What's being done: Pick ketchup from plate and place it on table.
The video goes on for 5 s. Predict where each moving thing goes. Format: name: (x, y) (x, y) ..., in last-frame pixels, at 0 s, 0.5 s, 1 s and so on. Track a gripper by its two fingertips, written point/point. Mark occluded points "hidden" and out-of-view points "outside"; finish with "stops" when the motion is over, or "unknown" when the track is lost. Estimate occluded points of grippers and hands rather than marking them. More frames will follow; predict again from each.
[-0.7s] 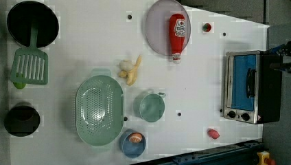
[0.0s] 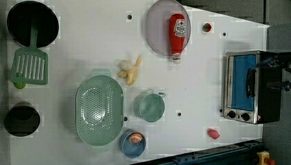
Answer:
red ketchup bottle: (177, 36) (177, 36) (177, 36) (177, 36) (177, 36) (177, 34) (180, 33) (208, 40) (244, 50) (226, 71) (208, 83)
black robot gripper: (256, 67)/(267, 85) (224, 59)/(237, 72) (195, 52)/(211, 58) (183, 46)/(198, 50) (170, 44)/(185, 46) (167, 38)/(182, 40) (171, 36)/(185, 37) (197, 42)/(212, 43) (230, 50)/(246, 50) (213, 70)/(228, 73) (201, 80)/(216, 85)

